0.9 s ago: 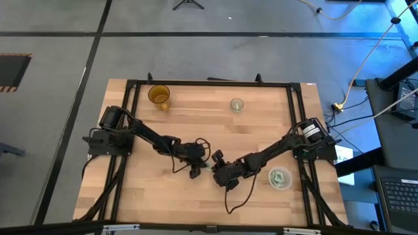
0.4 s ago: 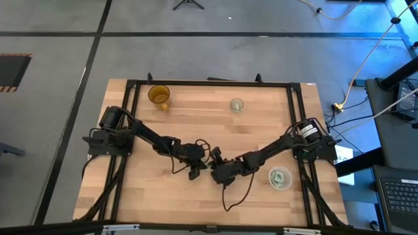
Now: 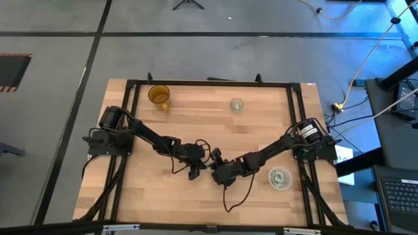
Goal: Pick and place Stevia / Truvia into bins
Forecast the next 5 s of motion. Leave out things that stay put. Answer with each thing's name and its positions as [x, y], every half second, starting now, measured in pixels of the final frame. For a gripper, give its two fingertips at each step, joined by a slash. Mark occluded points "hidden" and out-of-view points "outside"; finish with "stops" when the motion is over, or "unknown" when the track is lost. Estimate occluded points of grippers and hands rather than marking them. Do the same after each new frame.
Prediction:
green sweetener packet: [208, 166] [208, 167] [216, 161] hidden hidden hidden hidden hidden [279, 176] stops
robot's left gripper: [206, 169]/[206, 169] [208, 163]/[208, 165] [202, 143]/[203, 147] [201, 139]/[202, 143] [201, 139]/[202, 144] [201, 139]/[202, 144] [201, 139]/[202, 143] [201, 139]/[202, 143] [191, 119]/[191, 123] [174, 109]/[175, 113] [161, 105]/[162, 109]
robot's right gripper: [210, 166]/[209, 165] [209, 166]/[209, 166] [218, 161]/[218, 161] [257, 167]/[257, 167] [286, 169]/[286, 169] [283, 173]/[283, 173] [282, 175]/[282, 173] [285, 176]/[287, 171] [266, 155]/[264, 149] [259, 135]/[256, 130] [266, 120]/[265, 115]

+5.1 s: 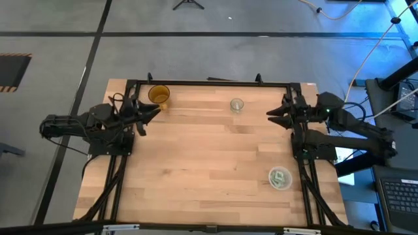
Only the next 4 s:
robot's right gripper: [267, 119]/[266, 114] [272, 106]/[273, 102] [272, 109]/[273, 106] [267, 112]/[268, 109] stops

